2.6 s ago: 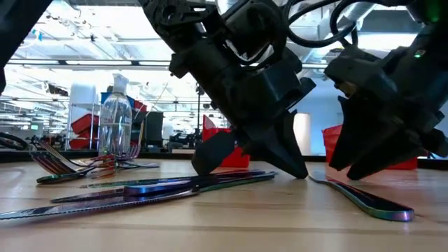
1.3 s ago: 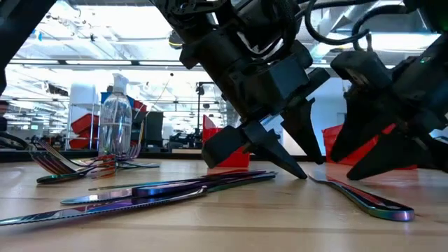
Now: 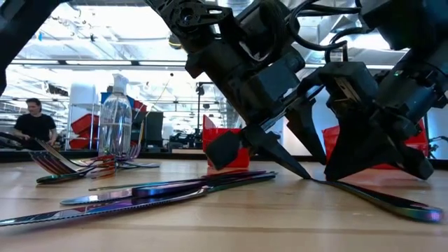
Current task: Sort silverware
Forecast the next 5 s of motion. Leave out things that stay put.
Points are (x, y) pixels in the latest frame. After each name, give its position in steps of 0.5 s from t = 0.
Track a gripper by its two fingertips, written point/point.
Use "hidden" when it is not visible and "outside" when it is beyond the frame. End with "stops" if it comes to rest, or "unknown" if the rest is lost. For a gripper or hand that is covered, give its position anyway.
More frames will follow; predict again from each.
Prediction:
iridescent table knife: (372, 197) (371, 195) (366, 192) (361, 189) (358, 189) (357, 190) (365, 193) (398, 200) (398, 200) (399, 200) (390, 195)
iridescent table knife: (153, 201) (153, 201) (154, 202) (157, 204) (158, 205) (158, 205) (158, 205) (162, 206) (187, 211) (211, 216) (222, 216)
iridescent table knife: (194, 184) (194, 184) (196, 185) (198, 186) (199, 186) (199, 186) (199, 186) (202, 186) (212, 188) (223, 189) (227, 190)
iridescent table knife: (161, 188) (161, 188) (159, 189) (158, 192) (157, 193) (157, 193) (157, 193) (160, 192) (176, 191) (191, 189) (192, 190)
iridescent table knife: (171, 181) (171, 181) (169, 182) (167, 184) (167, 185) (167, 185) (167, 185) (165, 185) (160, 187) (154, 189) (151, 190)
left gripper: (309, 177)/(325, 163) (309, 178)/(324, 166) (314, 158)/(325, 150) (320, 134)/(327, 129) (324, 150)/(330, 146) (329, 185)/(336, 182) (344, 187)/(351, 182) (359, 182)/(367, 174) (354, 179)/(365, 167) (350, 177)/(364, 160) (329, 142)/(339, 131)
right gripper: (329, 179)/(326, 173) (329, 180)/(325, 173) outside outside outside outside (435, 193)/(434, 188) (382, 187)/(376, 181) (383, 185)/(377, 178) (384, 184)/(378, 176) (382, 182)/(376, 174)

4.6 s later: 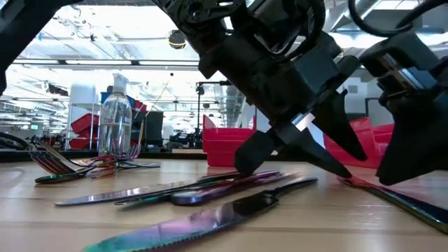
iridescent table knife: (399, 200) (387, 194) (378, 188) (377, 188) (375, 188) (374, 188) (376, 187) (382, 186) (382, 185) (384, 186) (386, 186)
iridescent table knife: (216, 217) (224, 216) (223, 215) (185, 210) (146, 205) (111, 199) (94, 191) stops
iridescent table knife: (225, 189) (228, 190) (225, 191) (205, 189) (184, 186) (162, 184) (137, 178) stops
iridescent table knife: (195, 189) (192, 190) (185, 191) (165, 190) (145, 189) (122, 187) (91, 184) stops
iridescent table knife: (153, 190) (150, 190) (145, 191) (131, 189) (117, 187) (99, 184) (77, 180) stops
left gripper: (349, 176)/(364, 159) (324, 134)/(333, 124) (299, 106)/(303, 102) (274, 133)/(280, 131) (248, 161)/(257, 160) (217, 183)/(228, 183) (202, 172)/(214, 171) (310, 144)/(317, 139) (305, 173)/(314, 165) (309, 177)/(319, 167) (307, 177)/(317, 167)
right gripper: (384, 183)/(378, 175) (381, 181)/(375, 174) (377, 180)/(371, 173) (372, 181)/(366, 175) (367, 182)/(361, 176) (363, 183)/(357, 177) (361, 170)/(355, 165) (347, 131)/(342, 124) (339, 178)/(335, 172) (337, 175)/(332, 169) (337, 162)/(333, 156)

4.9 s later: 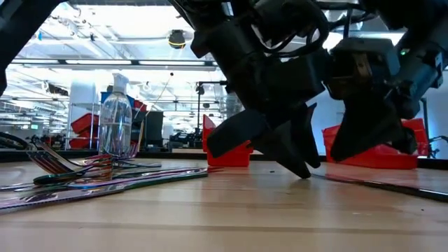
iridescent table knife: (386, 186) (386, 186) (386, 186) (386, 186) (386, 185) (385, 186) (384, 187) (386, 188) (385, 183) (375, 162) (366, 141)
left gripper: (307, 177)/(317, 167) (307, 177)/(316, 167) (307, 177)/(316, 167) (307, 177)/(316, 167) (307, 177)/(316, 167) (305, 177)/(316, 166) (304, 177)/(317, 165) (311, 178)/(325, 165) (314, 171)/(326, 162) (308, 139)/(317, 132) (302, 108)/(307, 103)
right gripper: (336, 160)/(331, 154) (343, 169)/(338, 163) (342, 172)/(337, 167) (342, 174)/(337, 168) (339, 177)/(334, 171) (337, 179)/(332, 173) (339, 180)/(334, 174) (339, 180)/(333, 174) (338, 175)/(331, 168) (353, 151)/(347, 145) (368, 128)/(363, 123)

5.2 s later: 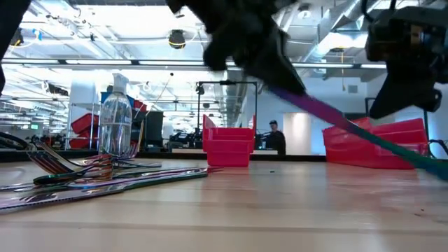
iridescent table knife: (363, 133) (279, 98) (247, 81) (234, 98) (232, 132) (235, 135) hidden hidden hidden hidden hidden
red plastic bin: (228, 145) (228, 145) (230, 145) (235, 145) stops
left gripper: (300, 95)/(304, 91) (270, 45)/(274, 41) (255, 25)/(258, 22) (240, 56)/(244, 54) (234, 123)/(238, 120) (239, 108)/(243, 98) (214, 74)/(217, 70) (180, 64)/(183, 61) (169, 71)/(173, 67) stops
right gripper: (374, 118)/(370, 113) (375, 108)/(370, 104) (375, 111)/(370, 107) (374, 112)/(369, 108) (372, 115)/(368, 110) (364, 107)/(359, 102) (297, 103)/(293, 97) (212, 132)/(208, 126) (182, 162)/(178, 156) (184, 172)/(180, 167) (182, 169)/(177, 164)

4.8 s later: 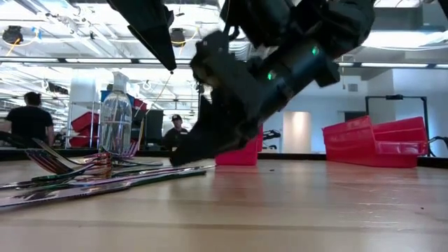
iridescent table knife: (97, 190) (119, 196) (184, 211) (207, 208) (209, 206) (209, 204) (216, 197) (249, 188) (272, 188) (295, 188) (302, 188)
left gripper: (171, 71)/(175, 67) (174, 72)/(178, 69) (188, 91)/(192, 87) (202, 130)/(206, 119) (244, 151)/(252, 118) (272, 187)/(285, 144) (255, 202)/(266, 169) (246, 191)/(252, 167) (255, 172)/(263, 155) (264, 153)/(274, 143) (275, 171)/(283, 163)
right gripper: (174, 165)/(170, 160) (204, 174)/(199, 168) (262, 177)/(256, 173) (273, 177)/(267, 173) (272, 176)/(266, 172) (273, 175)/(267, 171) (297, 181)/(290, 177) (329, 180)/(321, 176) (332, 165)/(326, 160) (336, 149)/(330, 145) (310, 168)/(305, 163)

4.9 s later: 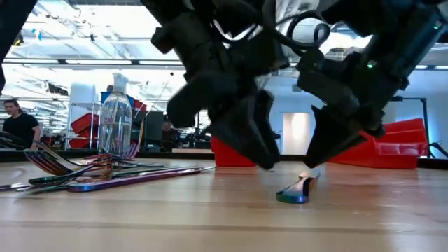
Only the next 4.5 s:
iridescent table knife: (300, 188) (310, 189) (331, 191) (332, 190) (337, 191) (339, 193) (339, 193) (338, 193) stops
left gripper: (268, 168)/(277, 160) (302, 181)/(307, 172) (303, 148)/(308, 142) (305, 167)/(314, 152) (301, 163)/(313, 147) (298, 161)/(311, 147) (299, 171)/(312, 156) (300, 175)/(313, 160) stops
right gripper: (310, 167)/(305, 162) (310, 172)/(305, 167) (306, 139)/(300, 133) (339, 161)/(334, 155) (349, 174)/(344, 167) (341, 175)/(335, 168) (330, 174)/(325, 167) (321, 170)/(316, 163) (310, 160)/(305, 153) (310, 161)/(305, 154)

